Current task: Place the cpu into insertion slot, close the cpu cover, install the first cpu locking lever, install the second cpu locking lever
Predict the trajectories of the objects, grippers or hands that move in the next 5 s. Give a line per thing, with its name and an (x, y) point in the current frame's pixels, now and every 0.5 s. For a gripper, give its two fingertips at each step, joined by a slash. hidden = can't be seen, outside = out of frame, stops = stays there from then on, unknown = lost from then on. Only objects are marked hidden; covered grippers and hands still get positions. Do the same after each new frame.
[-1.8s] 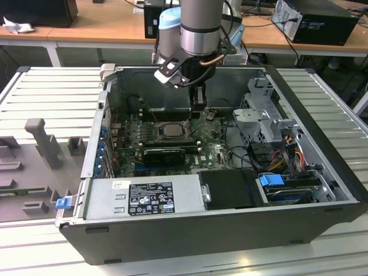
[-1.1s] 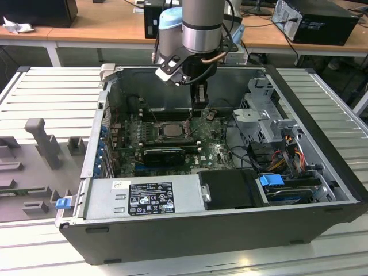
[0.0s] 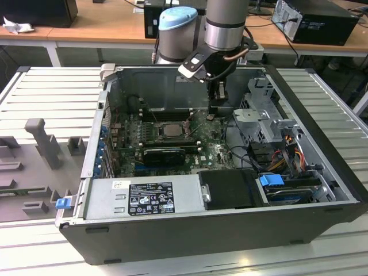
metal CPU socket cover: (189, 124) (189, 124) (188, 123) (188, 123) (188, 123) (187, 123) (187, 123) (186, 123) (182, 125) (176, 128) (173, 130)
metal CPU hinge lever: (196, 129) (196, 129) (195, 130) (193, 131) (192, 132) (191, 132) (190, 132) (189, 132) (184, 133) (178, 134) (174, 135)
gripper: (212, 113)/(212, 113) (212, 116)/(212, 116) (208, 117)/(208, 117) (205, 118)/(205, 117) (203, 118)/(203, 117) (202, 118)/(202, 117) (201, 118)/(201, 118) (200, 118)/(200, 118) (194, 118)/(194, 118) (188, 120)/(188, 120) (183, 123)/(183, 123)

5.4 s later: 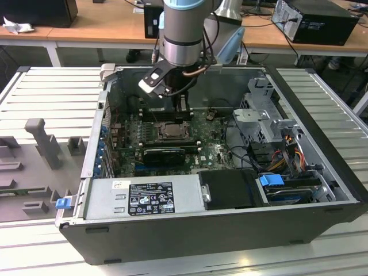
gripper: (179, 124)/(179, 123) (174, 126)/(174, 126) (172, 126)/(172, 126) (171, 126)/(171, 126) (171, 124)/(171, 124) (171, 121)/(171, 121) (172, 117)/(172, 117) (172, 112)/(172, 111) stops

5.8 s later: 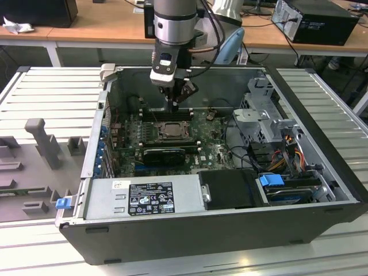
gripper: (173, 112)/(173, 112) (173, 112)/(173, 112) (174, 112)/(173, 112) (174, 112)/(174, 112) (174, 112)/(174, 112) (174, 112)/(174, 112) (175, 112)/(175, 112) (173, 113)/(173, 113) (162, 114)/(162, 114) (161, 115)/(161, 115) (157, 115)/(157, 116)

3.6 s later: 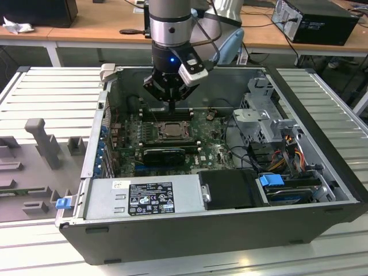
metal CPU locking lever: (152, 113) (152, 113) (152, 113) (152, 113) (152, 113) (152, 113) (152, 113) (160, 115) (167, 117) (170, 117) (170, 117)
gripper: (171, 113)/(171, 113) (162, 115)/(161, 115) (161, 115)/(161, 115) (155, 115)/(155, 115) (147, 116)/(147, 116) (144, 113)/(144, 113) (144, 111)/(144, 111) (153, 109)/(152, 109) (163, 109)/(163, 109) (165, 107)/(164, 107) (170, 112)/(170, 112)

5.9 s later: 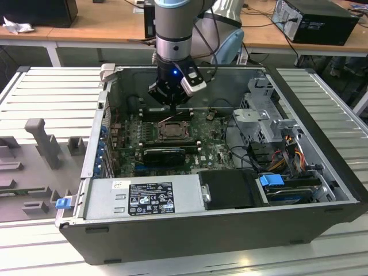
gripper: (173, 115)/(173, 115) (175, 115)/(175, 115) (177, 116)/(176, 116) (177, 117)/(177, 117) (178, 118)/(178, 118) (179, 119)/(178, 119) (179, 120)/(179, 120) (179, 120)/(179, 121) (179, 122)/(179, 122) (180, 118)/(179, 118) (180, 117)/(180, 117)

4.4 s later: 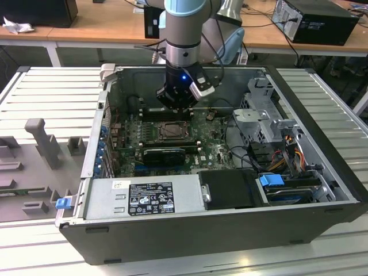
gripper: (180, 121)/(179, 121) (180, 117)/(180, 117) (180, 117)/(180, 117) (180, 118)/(180, 118) (180, 118)/(180, 118) (180, 118)/(180, 118) (180, 117)/(180, 117) (181, 107)/(181, 107) (181, 108)/(181, 108) (181, 113)/(181, 113) (181, 118)/(181, 118)

